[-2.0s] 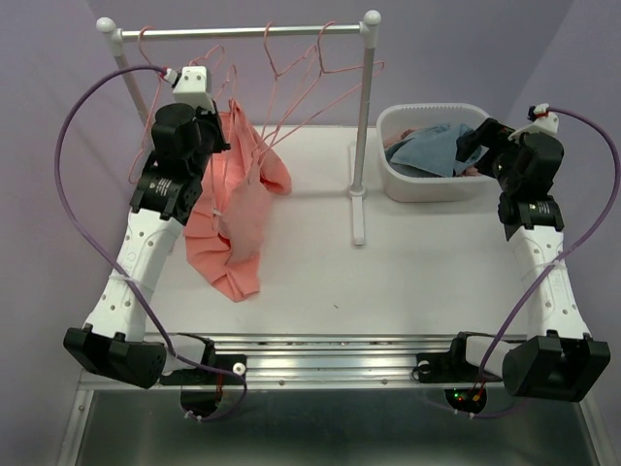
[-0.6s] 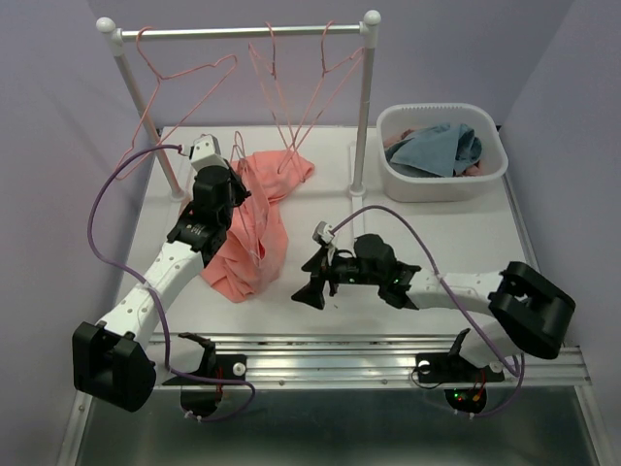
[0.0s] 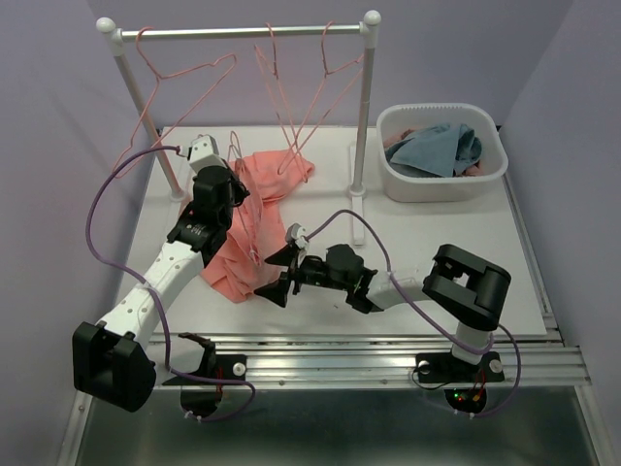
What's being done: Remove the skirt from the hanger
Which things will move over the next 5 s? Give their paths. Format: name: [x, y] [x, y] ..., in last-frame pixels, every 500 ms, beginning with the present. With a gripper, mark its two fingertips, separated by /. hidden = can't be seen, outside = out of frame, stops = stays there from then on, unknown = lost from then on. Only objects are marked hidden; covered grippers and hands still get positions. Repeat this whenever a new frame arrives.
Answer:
salmon pink skirt: [248, 225] [248, 225] [249, 228] [249, 230] [250, 233] [252, 235] [256, 228] [260, 225] [295, 217] [367, 201] [419, 163]
pink wire hanger: [245, 199] [246, 199] [246, 205] [246, 212] [247, 209] [248, 201] [248, 223] [243, 240] [227, 243] [230, 243] [233, 241]
robot's left gripper: [236, 176]/[236, 176] [235, 177]/[235, 177] [230, 176]/[230, 176] [225, 178]/[225, 178] [216, 184]/[216, 184] [228, 175]/[228, 175] [246, 205]/[246, 205] [242, 228]/[242, 228] [206, 212]/[206, 212] [218, 219]/[218, 219] [221, 217]/[221, 217]
robot's right gripper: [253, 289]/[264, 260] [253, 274]/[267, 253] [261, 264]/[261, 263] [270, 264]/[271, 264] [285, 262]/[286, 261] [291, 258]/[292, 258] [299, 217]/[300, 216] [314, 198]/[315, 198] [337, 175]/[338, 175] [394, 100]/[396, 100] outside

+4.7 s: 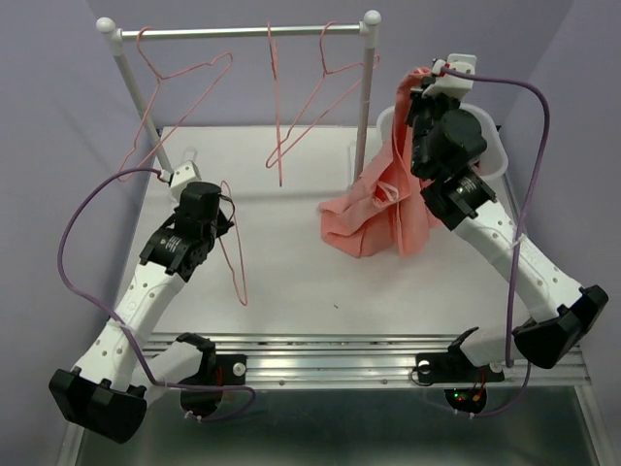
salmon pink skirt: [388, 188] [440, 146] [479, 111] [449, 124] [454, 135] [452, 142] [448, 142] stops
pink wire hanger: [232, 242] [234, 241] [237, 240] [238, 240] [239, 238] [239, 225] [235, 187] [225, 147] [225, 115] [235, 87] [240, 95]
robot's left gripper: [220, 217]/[220, 217] [222, 216]/[222, 216] [223, 216]/[224, 216] [225, 217]/[225, 217] [227, 218]/[227, 218] [235, 206]/[235, 206] [237, 164]/[237, 164] [222, 120]/[222, 120] [223, 81]/[223, 81] [235, 57]/[235, 57] [237, 70]/[247, 70]
robot's right gripper: [426, 77]/[427, 77] outside [506, 2]/[507, 2] [443, 74]/[444, 74] [466, 140]/[467, 140] [446, 167]/[449, 168] [441, 137]/[469, 150] [454, 110]/[486, 124] [459, 116]/[492, 129] [460, 119]/[494, 132] [460, 123]/[493, 136]

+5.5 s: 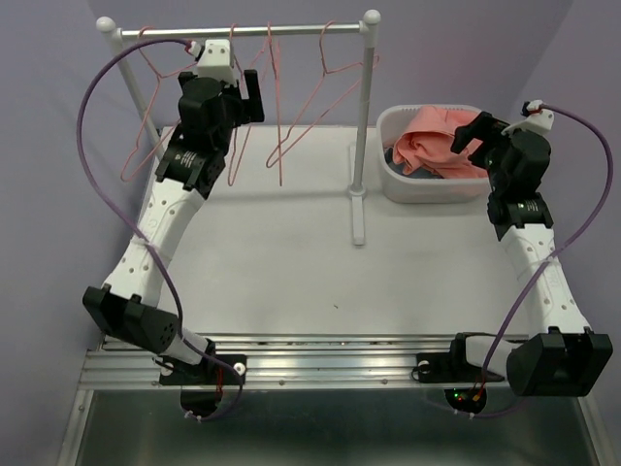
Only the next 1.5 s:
robot's left gripper: [216, 95]/[256, 94] [231, 132]/[269, 131] [247, 192]/[281, 189] [256, 231]/[288, 228]
robot's right gripper: [460, 128]/[494, 140] [454, 140]/[486, 152] [443, 161]/[472, 172] [438, 185]/[463, 201]

